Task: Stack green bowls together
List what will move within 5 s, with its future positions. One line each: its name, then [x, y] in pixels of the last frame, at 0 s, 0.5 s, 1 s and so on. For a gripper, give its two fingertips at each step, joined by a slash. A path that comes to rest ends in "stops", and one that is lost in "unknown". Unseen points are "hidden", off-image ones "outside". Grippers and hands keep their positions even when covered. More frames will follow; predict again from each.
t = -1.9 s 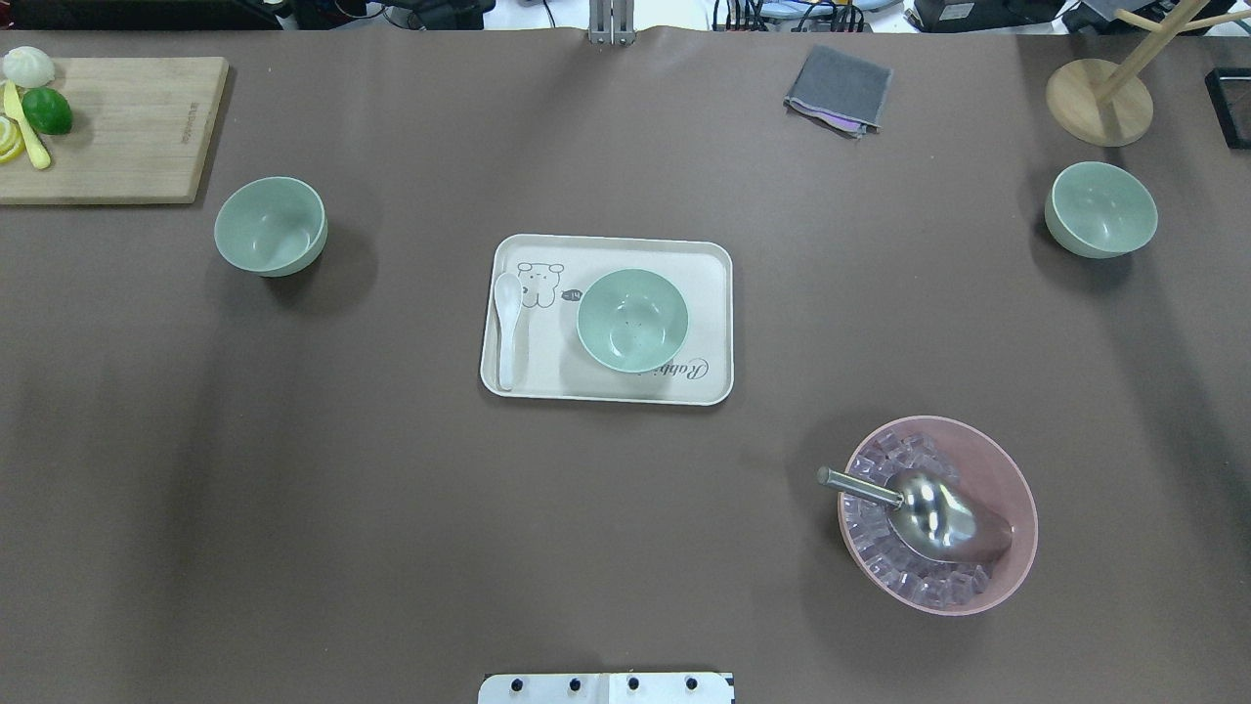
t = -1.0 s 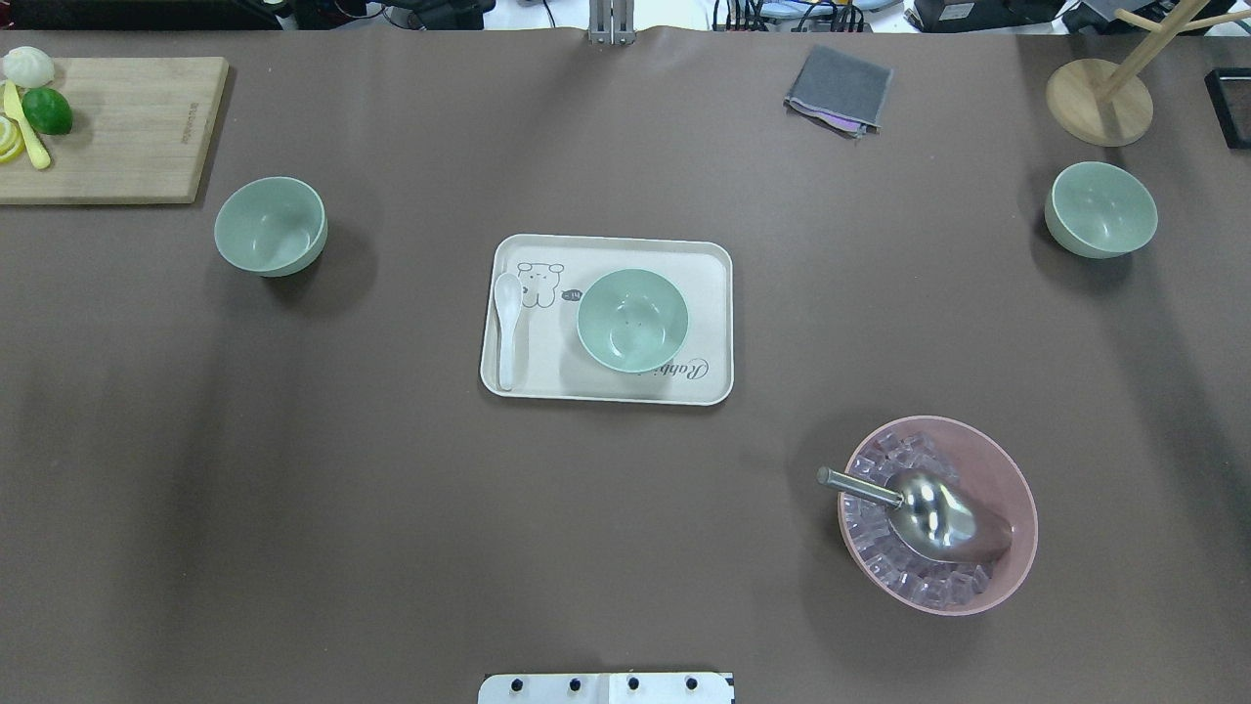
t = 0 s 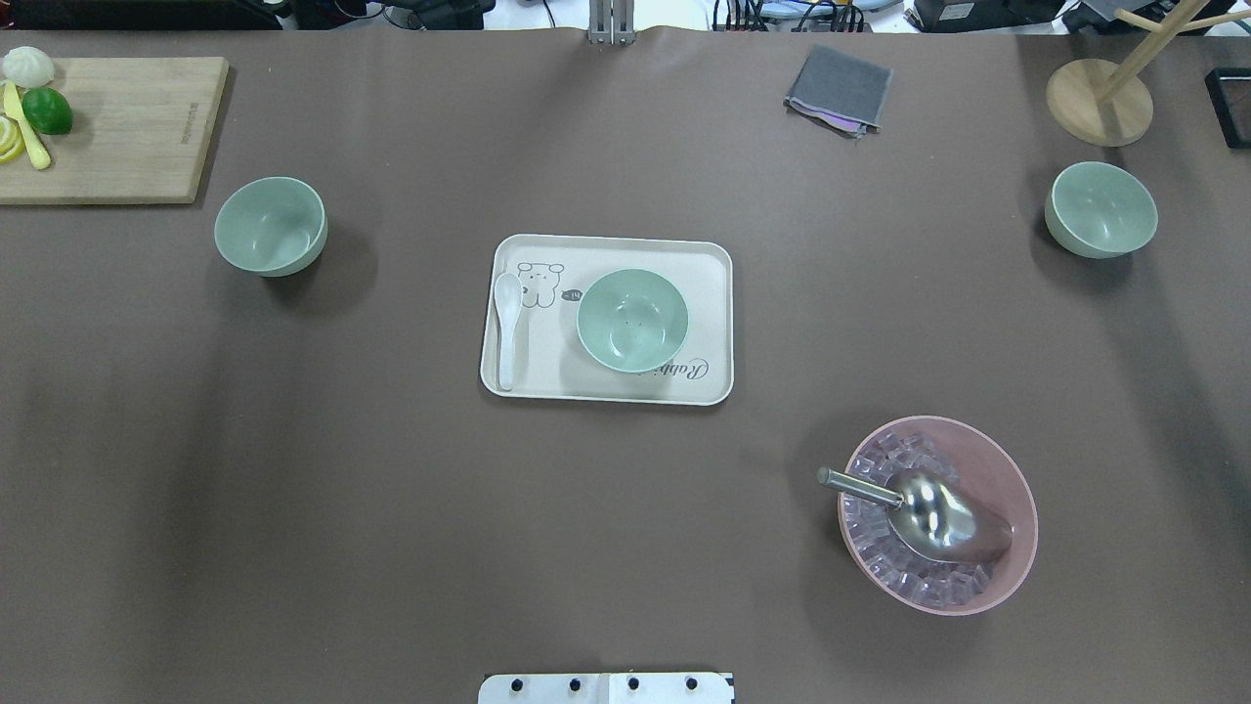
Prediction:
robot's left gripper: outside outside outside outside outside outside outside outside/[16, 203] [30, 209]/[96, 207] [132, 219]/[195, 211] [183, 241]/[242, 235]

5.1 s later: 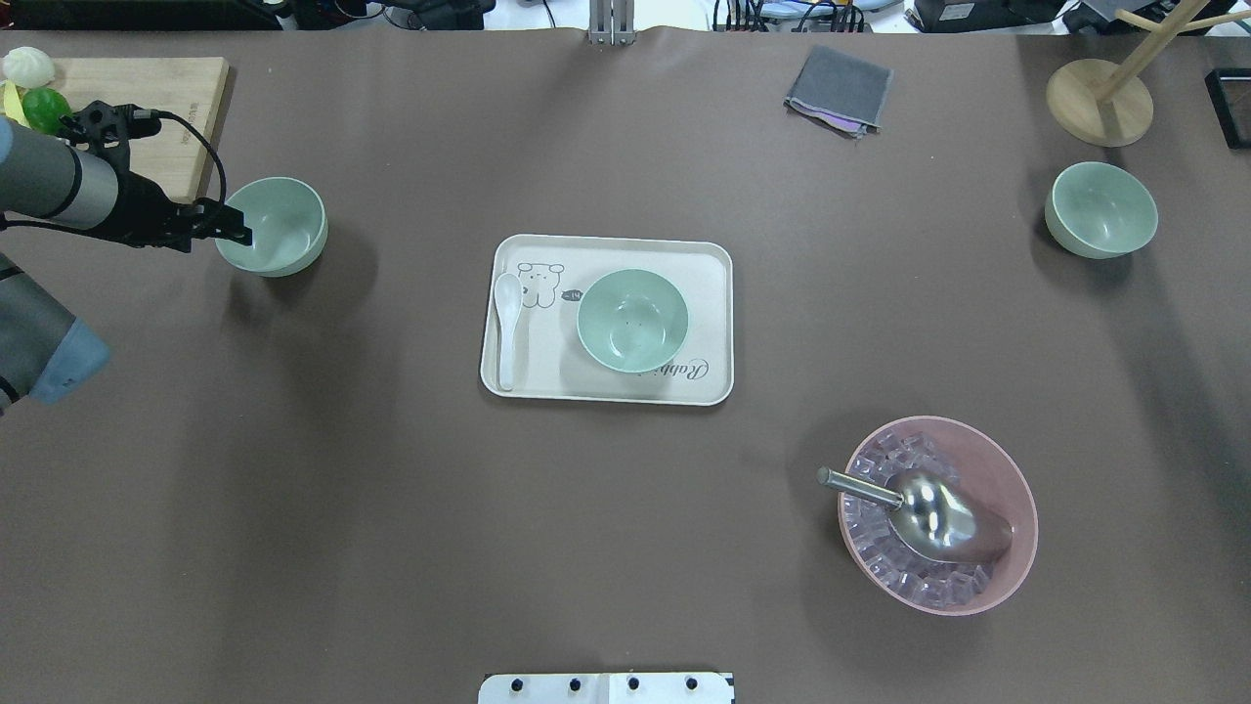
green bowl: [270, 227] [273, 230] [274, 226] [290, 208] [366, 184] [439, 193] [473, 197] [499, 200] [522, 209] [542, 235] [596, 278]
green bowl: [1101, 209] [1101, 209] [1101, 209] [1101, 209] [1101, 209] [1101, 209] [1101, 211] [1102, 214] [1102, 208] [1101, 183] [1091, 166]
robot's left gripper: [189, 243]/[246, 237] [217, 250]/[241, 247] [222, 247]/[225, 247] [256, 218]/[259, 217] [348, 210]/[350, 209] [414, 226]/[416, 225] [461, 236]/[464, 234] [468, 236]/[471, 235] [467, 236]/[469, 234] [487, 261]/[490, 260] [552, 320]/[554, 318]
robot's right gripper: outside outside outside outside [1207, 196]/outside [1166, 190]/[1224, 186] [1140, 214]/[1197, 211] [1138, 224]/[1180, 223] [1151, 224]/[1153, 224] [1149, 194]/[1151, 194] [1137, 175]/[1139, 175]

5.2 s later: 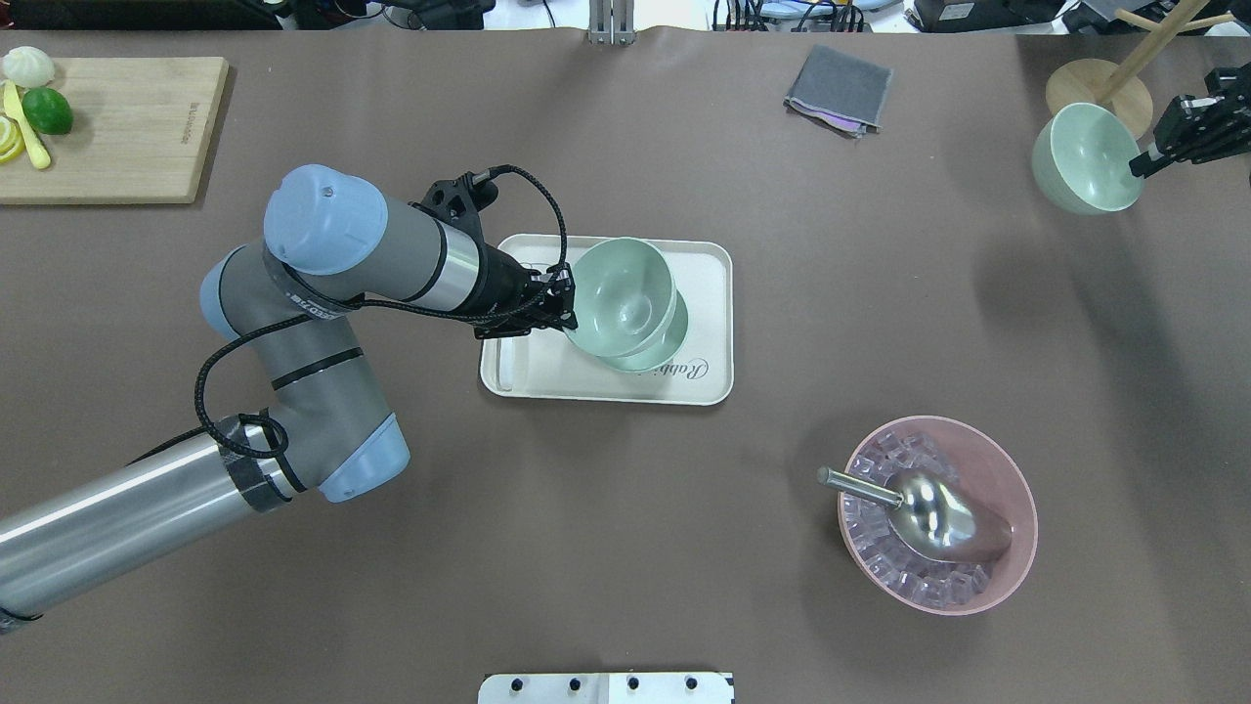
green bowl: [620, 297] [632, 313] stops
green bowl: [1087, 158] [1082, 152] [1056, 139] [933, 141] [813, 200] [696, 258] [657, 284] [644, 298] [637, 307] stops
robot's left gripper: [567, 322]/[570, 320] [567, 323]/[578, 318] [558, 323]/[608, 297] [468, 256]/[529, 217] [372, 204]/[432, 164] [348, 184]/[408, 142] [345, 184]/[404, 143] [344, 182]/[403, 141] [342, 181]/[402, 139] [320, 166]/[379, 124] [154, 93]/[214, 52]
robot's right gripper: [1135, 171]/[1137, 172] [1132, 165]/[1134, 165] [1106, 149]/[1108, 150] [976, 151]/[978, 152] [831, 195]/[833, 196] [746, 251]/[748, 251] [701, 276]/[703, 275] [694, 281]/[696, 280] [663, 276]/[699, 270] [668, 217]/[730, 211] [873, 126]/[937, 130]

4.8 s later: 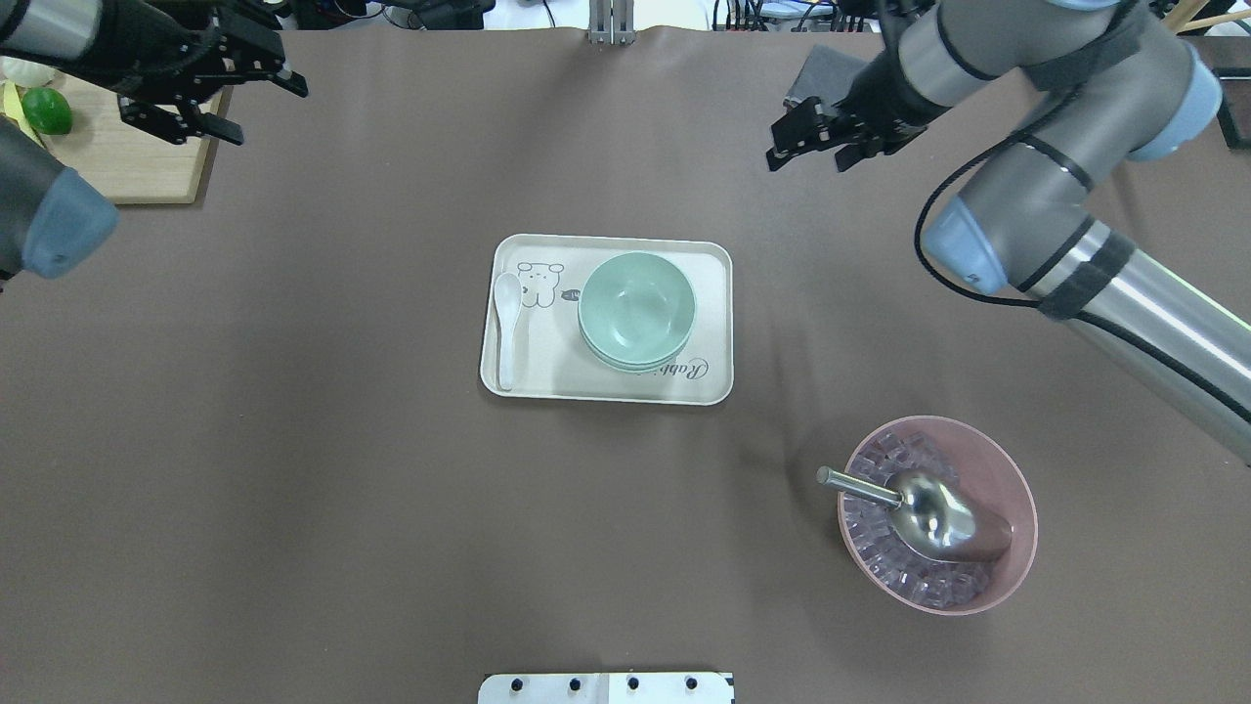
robot's left gripper: [240, 133]/[299, 90] outside/[57, 20] outside outside outside outside outside outside stops
robot's right gripper: [777, 162]/[839, 163] [1018, 109]/[1088, 106] [1233, 172]/outside outside outside outside outside outside outside outside outside

